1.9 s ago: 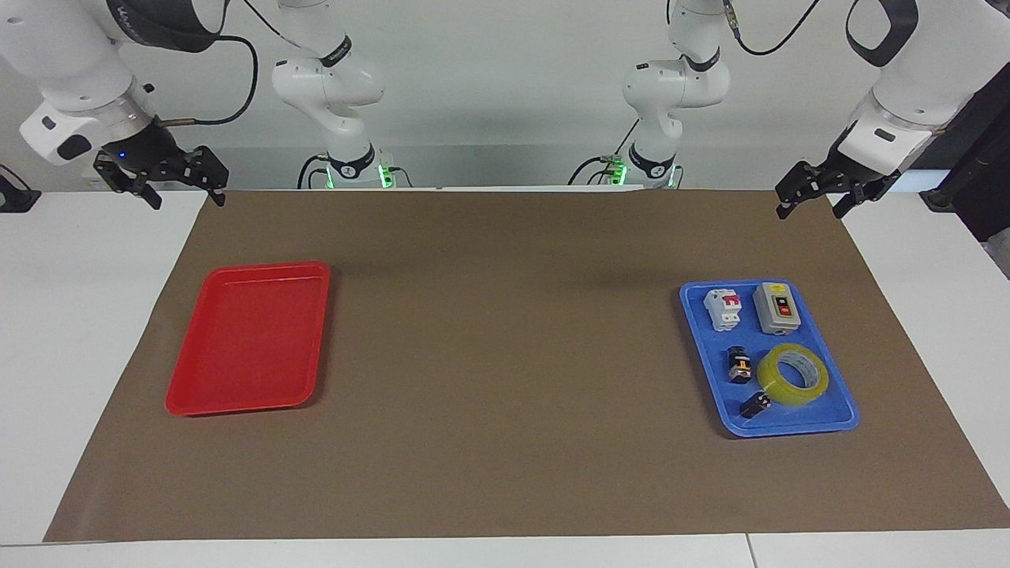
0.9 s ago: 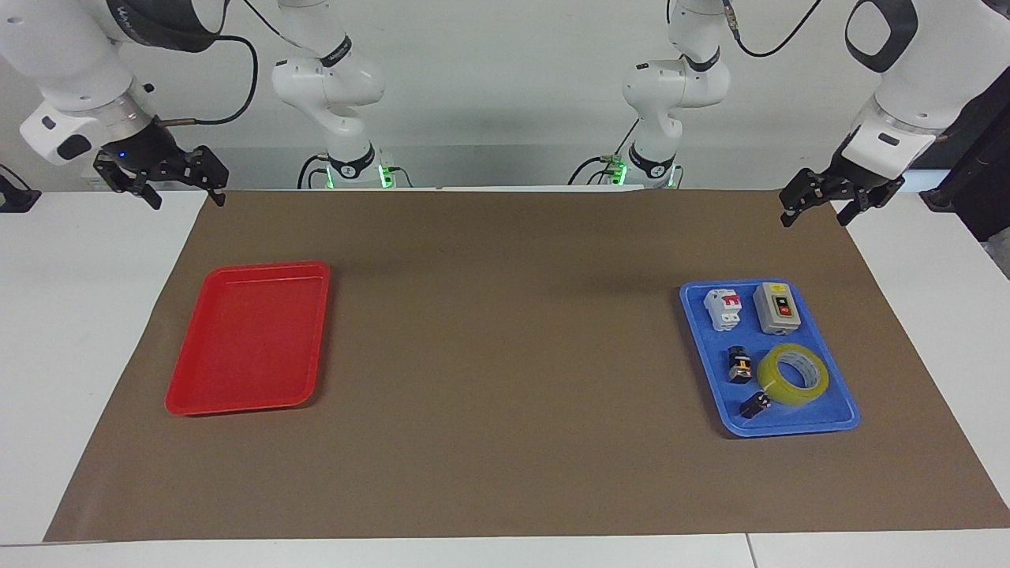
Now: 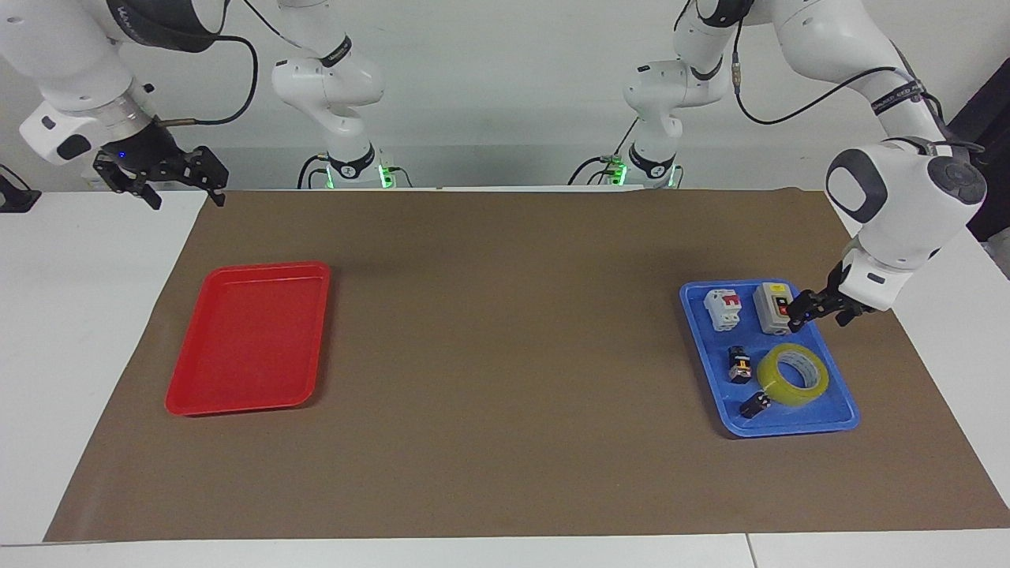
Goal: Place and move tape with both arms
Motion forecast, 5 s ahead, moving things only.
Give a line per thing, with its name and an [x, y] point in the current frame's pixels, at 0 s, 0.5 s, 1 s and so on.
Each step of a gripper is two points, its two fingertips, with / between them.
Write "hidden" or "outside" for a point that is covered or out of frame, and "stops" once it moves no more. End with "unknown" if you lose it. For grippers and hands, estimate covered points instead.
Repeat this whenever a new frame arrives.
yellow tape roll: [792, 374] [792, 374] [792, 374] [788, 370] [797, 341] [728, 330] [618, 330] [537, 328] [504, 331] stops
robot's left gripper: [797, 330]/[841, 323] [801, 360]/[838, 348] [792, 370]/[825, 354] [790, 368]/[810, 358] [814, 343]/[822, 339] [762, 320]/[771, 317] [628, 330]/[636, 327] [545, 329]/[554, 326] [516, 332]/[525, 330] [530, 324]/[562, 315] [622, 288]/[668, 279]
robot's right gripper: [159, 204]/[218, 202] [159, 205]/[218, 202] [159, 205]/[218, 202] [159, 205]/[218, 202] [159, 205]/[218, 202] [159, 205]/[218, 202] [159, 205]/[218, 202] [159, 205]/[218, 202] [159, 205]/[218, 202] [166, 206]/[225, 203] [239, 235]/[296, 230]

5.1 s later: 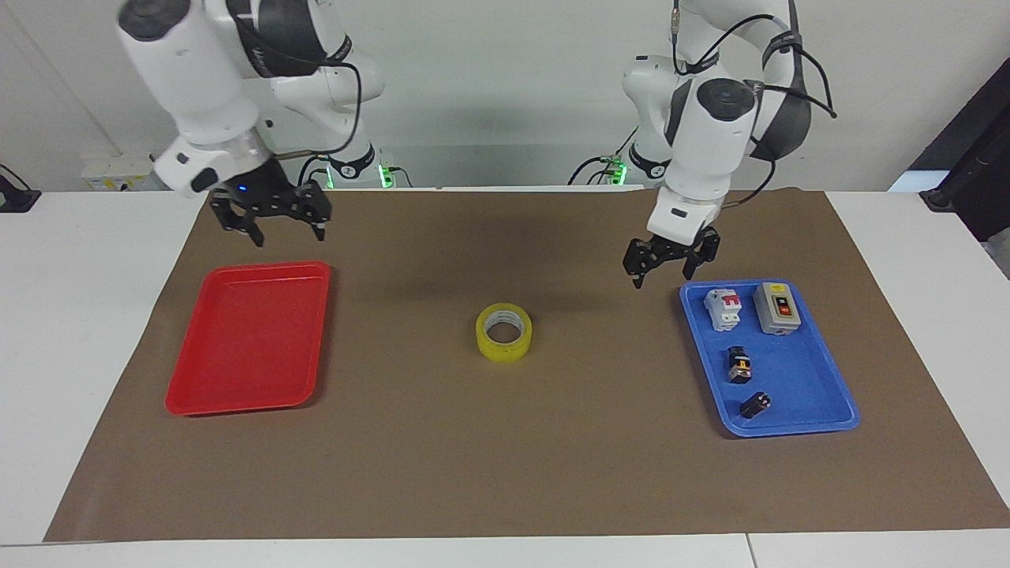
yellow tape roll: [503, 333] [503, 333] [503, 333] [503, 333] [503, 333] [447, 336] [323, 327] [254, 324] [261, 325] stops
robot's left gripper: [641, 287]/[687, 278] [753, 262]/[799, 254] [787, 221]/[838, 218] [777, 214]/[828, 212] [793, 209]/[844, 208] stops
robot's right gripper: [282, 249]/[338, 244] [453, 332]/[498, 330] [452, 333]/[495, 333] [457, 334]/[490, 333] [474, 332]/[485, 332] [439, 337]/[449, 337] [288, 331]/[299, 329] [212, 331]/[223, 328] [231, 333]/[241, 330] [194, 320]/[238, 307] [134, 251]/[195, 237]

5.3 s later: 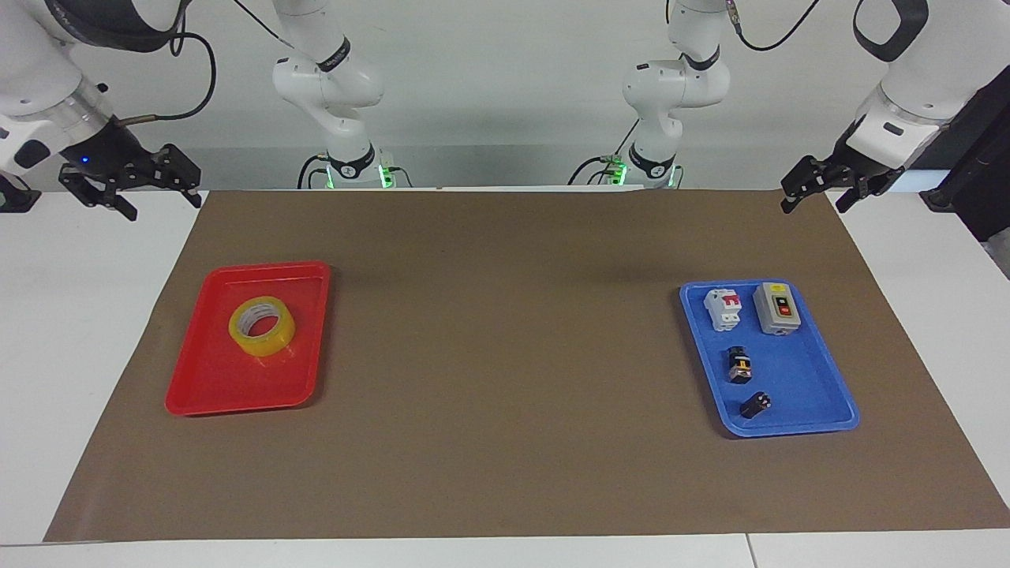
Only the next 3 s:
robot's right gripper: [136, 215]/[195, 204] [158, 204]/[217, 194] [165, 196]/[224, 186] [159, 197]/[220, 188] stops

